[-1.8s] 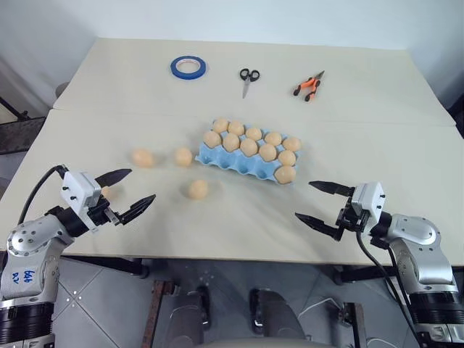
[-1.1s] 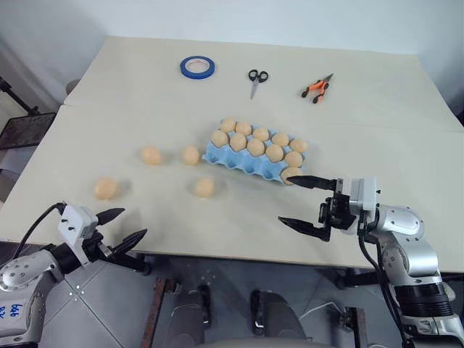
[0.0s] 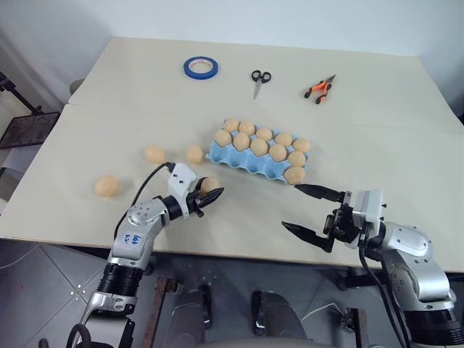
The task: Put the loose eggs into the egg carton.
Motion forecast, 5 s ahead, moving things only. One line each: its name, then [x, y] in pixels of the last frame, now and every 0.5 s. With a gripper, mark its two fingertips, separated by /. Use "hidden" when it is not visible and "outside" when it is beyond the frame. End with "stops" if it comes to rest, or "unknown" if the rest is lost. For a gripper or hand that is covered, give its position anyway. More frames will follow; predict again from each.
brown egg: [210, 186] [253, 173] [285, 165] [281, 169] [279, 170] [279, 171] [278, 169] [278, 168] [280, 168] stops
brown egg: [194, 154] [200, 153] [204, 152] [201, 153] [199, 154] [199, 155] [197, 153] [197, 152] [202, 150] [229, 142] [250, 153]
brown egg: [107, 186] [112, 183] [117, 181] [114, 183] stops
brown egg: [154, 154] [160, 153] [165, 152] [162, 153] [160, 154] [160, 154] hidden hidden [159, 151] stops
left gripper: [207, 178]/[224, 188] [252, 163]/[267, 178] [286, 150]/[299, 170] [233, 167]/[247, 192] [167, 179]/[188, 201] [150, 163]/[176, 180] [185, 144]/[209, 158] [188, 145]/[211, 153] [196, 144]/[217, 151] [225, 133]/[240, 148] [247, 137]/[260, 159]
right gripper: [294, 186]/[281, 222] [321, 190]/[301, 220] [343, 191]/[317, 217] [324, 182]/[303, 211] [308, 174]/[291, 206] [304, 172]/[288, 205] [305, 175]/[288, 206] [305, 176]/[287, 207] [306, 176]/[287, 207] [307, 174]/[288, 205] [322, 176]/[301, 205]

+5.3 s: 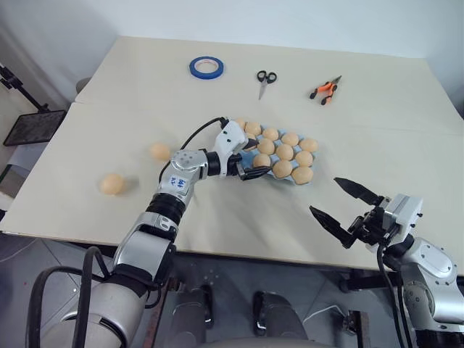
brown egg: [282, 169] [273, 167] [275, 168] [275, 168] [276, 167] [272, 166] [272, 166] [273, 165] [269, 165] stops
brown egg: [262, 162] [252, 163] [254, 164] [254, 164] [254, 163] [251, 162] [251, 162] [252, 162] [248, 161] stops
brown egg: [112, 184] [103, 190] [105, 190] [104, 190] [110, 184] [117, 173] [207, 150] [228, 154] stops
brown egg: [160, 152] hidden [151, 155] [150, 155] [151, 154] [149, 154] [148, 154] [148, 154] [144, 156] stops
left gripper: [259, 142]/[272, 168] [199, 123]/[223, 146] [137, 165]/[164, 184] [93, 178]/[128, 185] [85, 181]/[115, 181] [120, 162]/[136, 164] [216, 139]/[227, 150] [219, 135]/[238, 158] [149, 148]/[174, 167] [112, 168]/[142, 181] [129, 146]/[155, 152]
right gripper: [334, 178]/[310, 206] [311, 170]/[291, 202] [297, 171]/[282, 204] [292, 172]/[279, 206] [290, 172]/[277, 207] [288, 174]/[274, 208] [302, 176]/[284, 208] [306, 178]/[287, 210] [302, 175]/[285, 208] [298, 177]/[282, 211] [296, 175]/[280, 209]

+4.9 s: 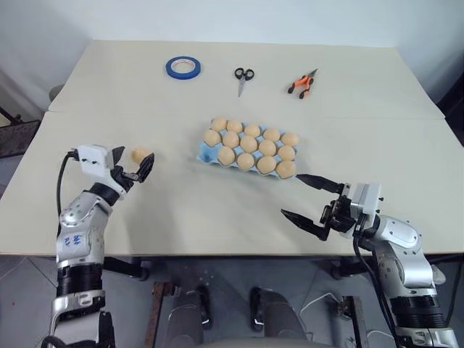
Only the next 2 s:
brown egg: [141, 156] [146, 154] [202, 133] [208, 152] [210, 152]
left gripper: [125, 146]/[154, 152] [146, 145]/[162, 149] [205, 121]/[220, 132] [200, 120]/[221, 138] [164, 177]/[178, 204]
right gripper: [296, 175]/[281, 210] [296, 174]/[280, 207] [297, 173]/[281, 205] [298, 173]/[281, 205] [305, 175]/[289, 209]

